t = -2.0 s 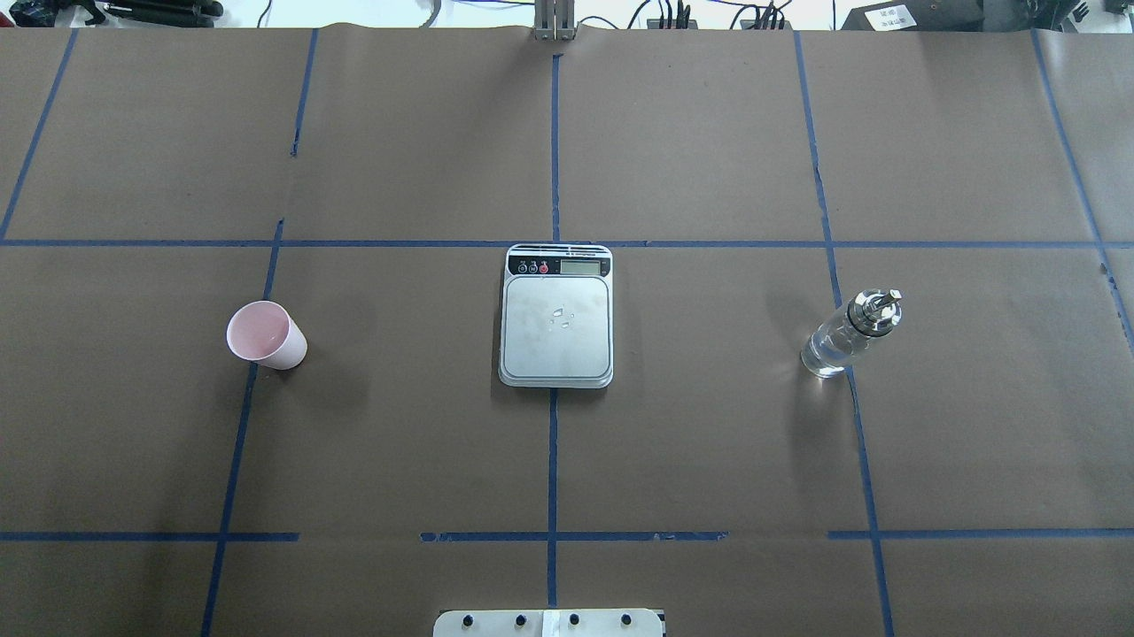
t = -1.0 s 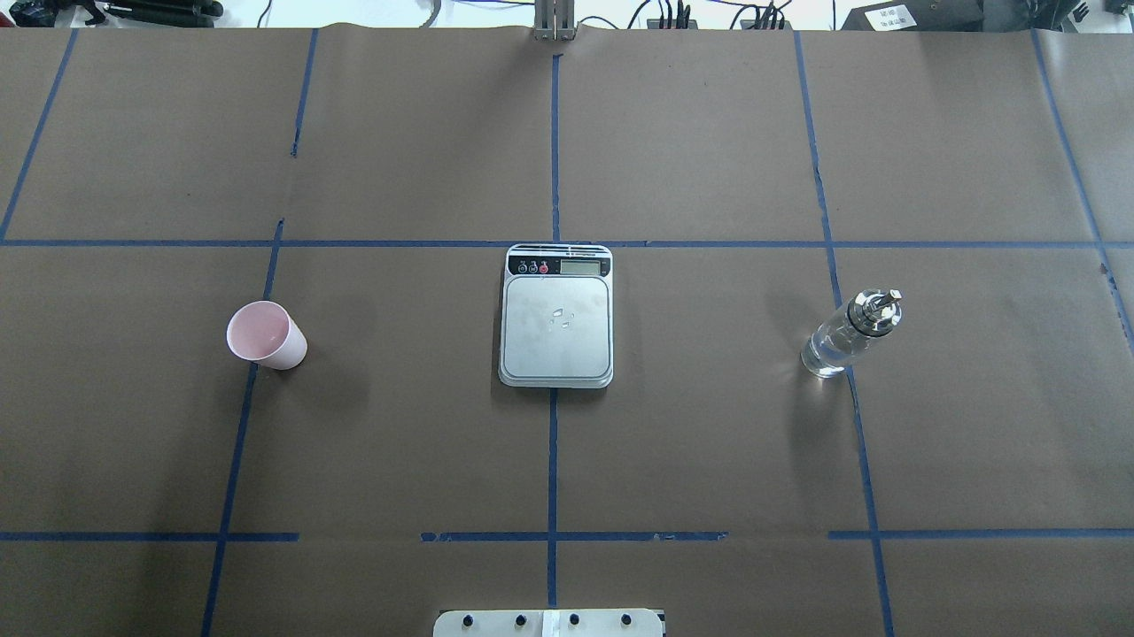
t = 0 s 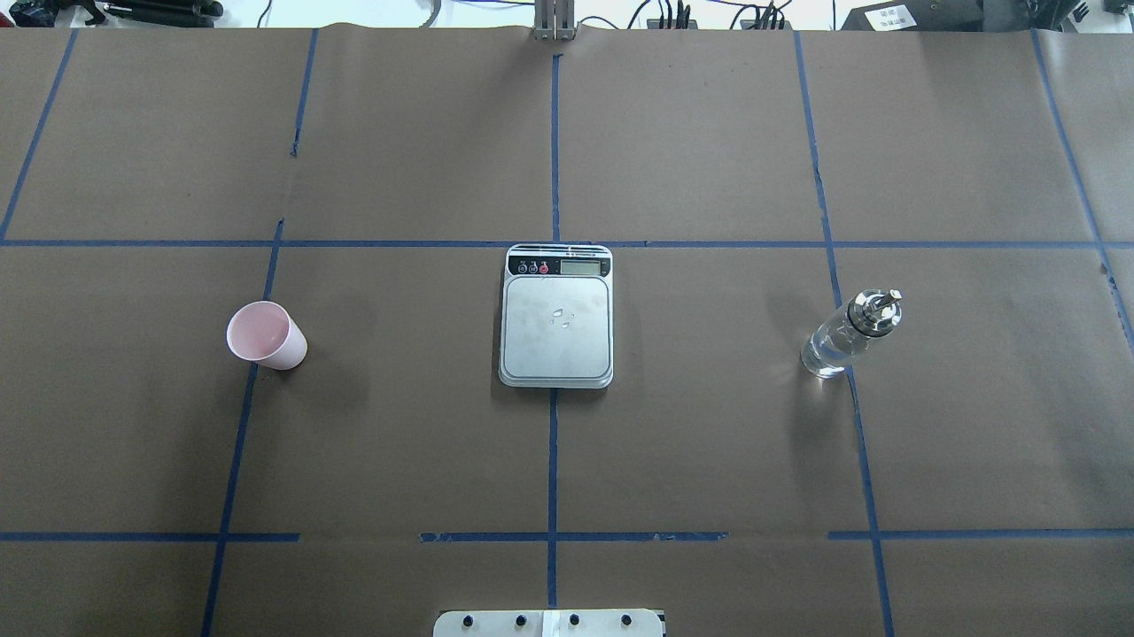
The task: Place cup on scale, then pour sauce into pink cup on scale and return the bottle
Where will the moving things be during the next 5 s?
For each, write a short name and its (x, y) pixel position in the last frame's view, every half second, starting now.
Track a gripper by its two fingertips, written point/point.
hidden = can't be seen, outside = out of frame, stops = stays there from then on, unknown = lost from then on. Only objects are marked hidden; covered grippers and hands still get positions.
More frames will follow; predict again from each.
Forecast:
pink cup: (266, 334) (266, 334) (266, 334) (266, 334) (266, 334) (266, 334) (271, 341) (313, 322) (419, 288) (530, 268) (552, 280)
robot's left gripper: outside outside outside/(22, 171) (118, 265)/(166, 265) (201, 311)/(239, 309) (211, 321)/(245, 320) (235, 328)/(236, 328) (270, 311)/(272, 311) (383, 270)/(385, 270) (501, 249)/(502, 249) (524, 264)/(526, 264)

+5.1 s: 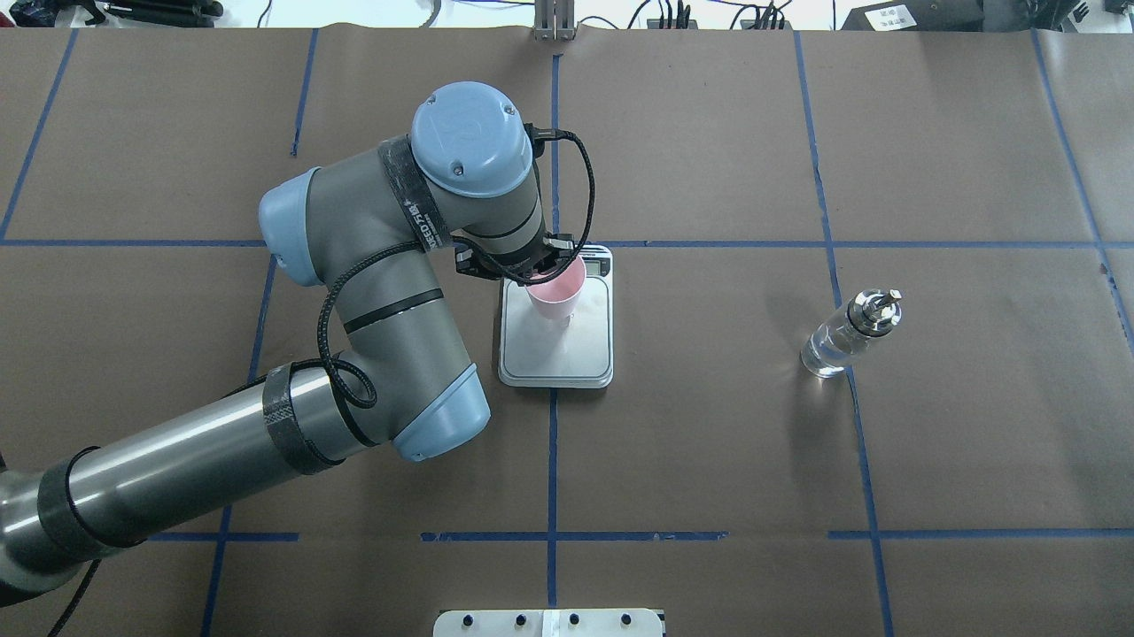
robot's left gripper: (525, 267)/(527, 267) (528, 276)/(530, 276) (518, 278)/(538, 277) (447, 259)/(504, 262) (225, 168)/(302, 198) outside outside outside stops
robot's right gripper: outside outside outside outside outside (1020, 230)/(1077, 232) (950, 272)/(1014, 275) (903, 320)/(977, 316) (852, 360)/(925, 356) (825, 368)/(895, 364) (806, 376)/(871, 371)

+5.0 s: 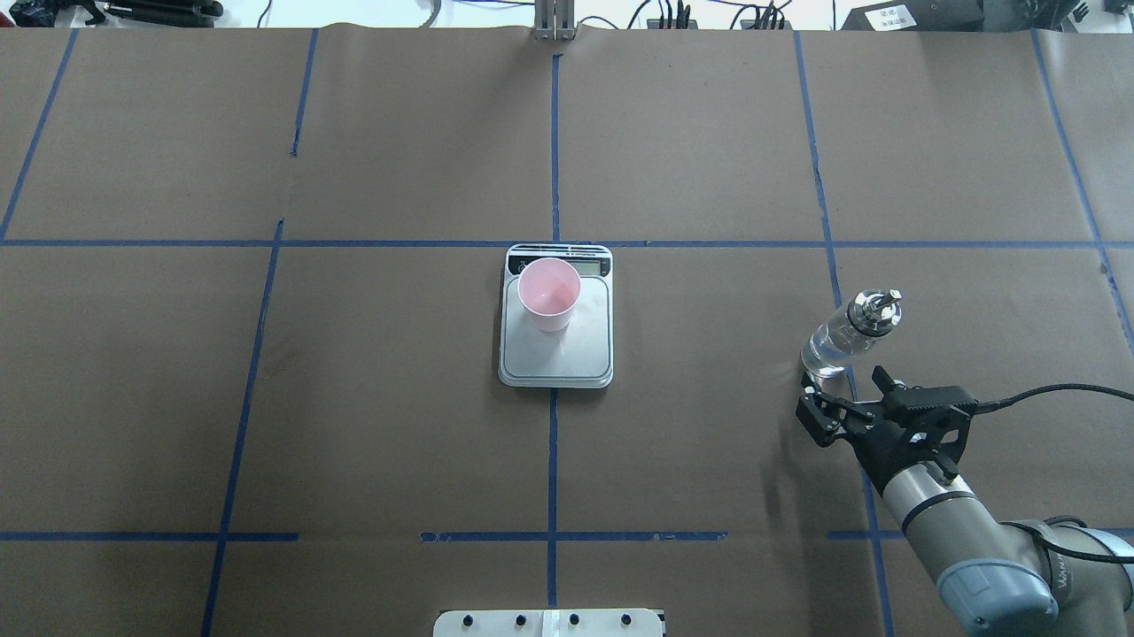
clear glass bottle with metal spout: (849, 334) (849, 334) (849, 334) (849, 334) (849, 334) (851, 333) (854, 331) (852, 327) (852, 317) (842, 299) (778, 283)
robot's right gripper: (806, 376)/(871, 371) (809, 372)/(873, 367) (810, 345)/(876, 341) (801, 331)/(867, 327) (805, 330)/(870, 326) (808, 328)/(868, 324) (815, 323)/(861, 320) (813, 321)/(860, 318) (810, 311)/(858, 306) (806, 288)/(860, 273) (747, 274)/(799, 250)

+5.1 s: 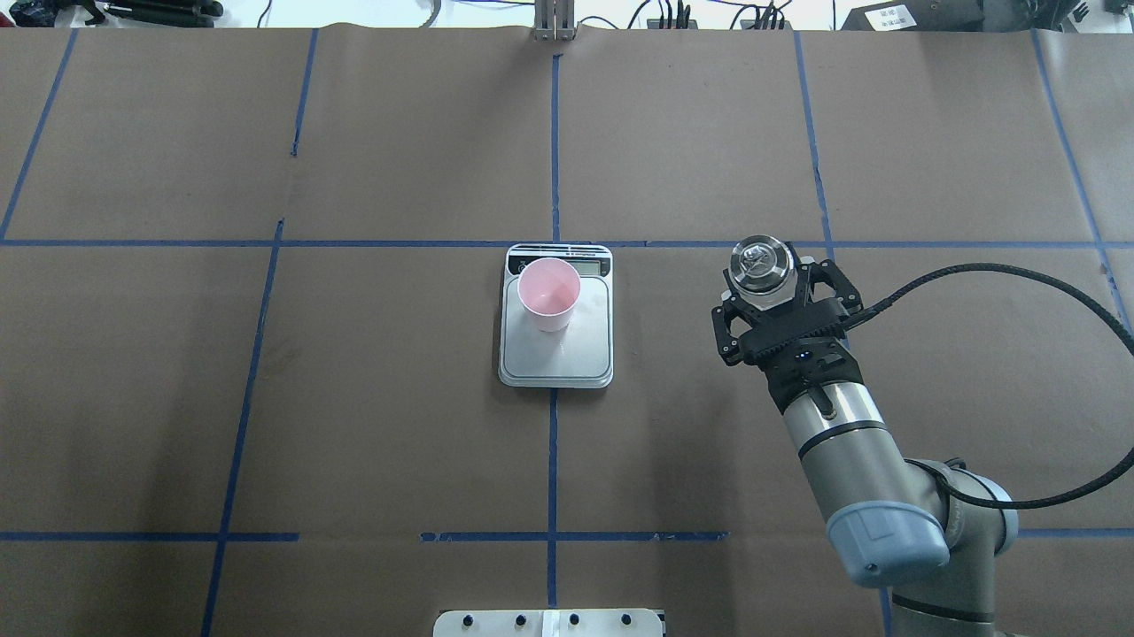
clear glass bottle with metal spout: (764, 280) (743, 256) (723, 233) (711, 218) (705, 228) (696, 236) (685, 237) (676, 232) (663, 233) stops
robot's right gripper: (734, 271)/(786, 248) (708, 260)/(760, 236) (698, 236)/(745, 208) (704, 226)/(744, 195) (701, 234)/(734, 205) (693, 235)/(719, 206) (692, 234)/(710, 204) (685, 228)/(697, 198) (672, 230)/(678, 201) stops

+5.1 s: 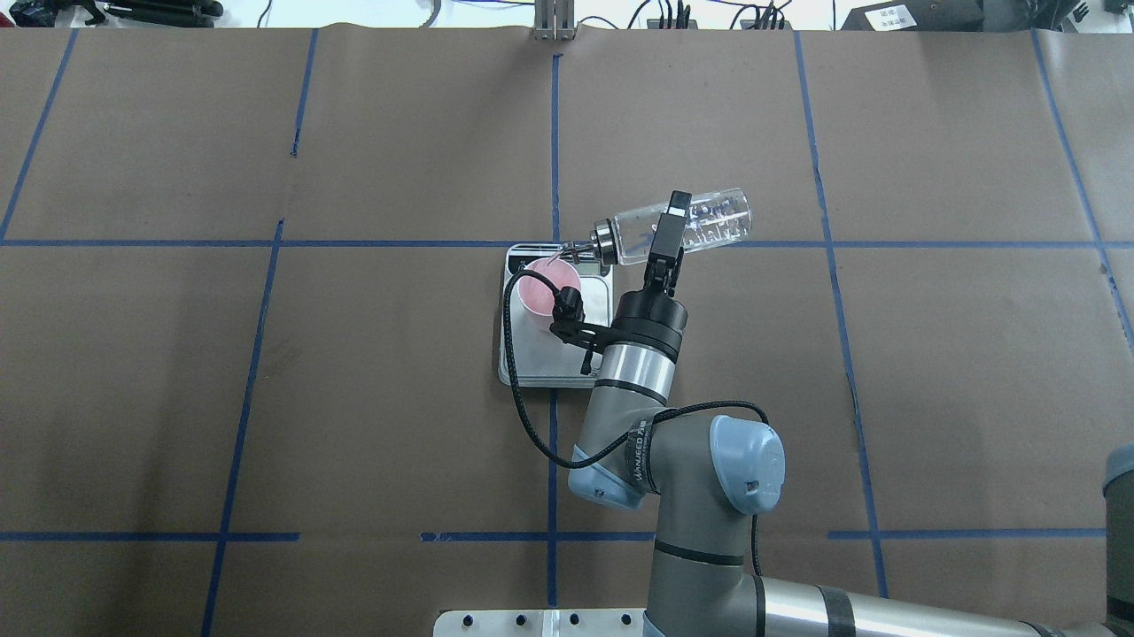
clear glass bottle with metal spout: (666, 228) (668, 227) (668, 225) (668, 223) (671, 224) (671, 237) (673, 254) (700, 263) (738, 272) (779, 288) (821, 304)
robot's right gripper: (678, 223)/(682, 195) (680, 222)/(684, 194) (681, 221)/(685, 193) (678, 218)/(686, 190) (677, 218)/(694, 190) (674, 232)/(705, 204) (656, 256)/(702, 234) (664, 258)/(718, 242) (697, 268)/(749, 261) (737, 287)/(787, 284) (782, 300)/(831, 298)

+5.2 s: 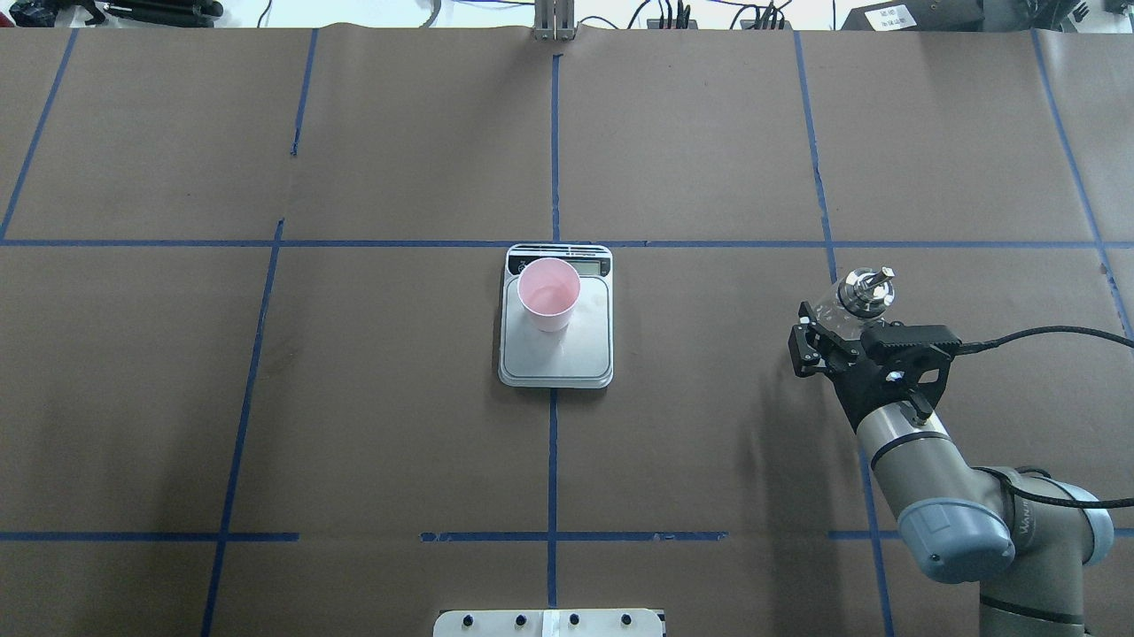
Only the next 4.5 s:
robot's right gripper: (805, 307)/(853, 305) (819, 315)/(866, 312) (820, 315)/(866, 312) (818, 313)/(865, 310) (809, 317)/(876, 313) (811, 315)/(879, 312) (807, 329)/(875, 324) (827, 359)/(895, 352) (859, 375)/(927, 366) (905, 375)/(971, 365)

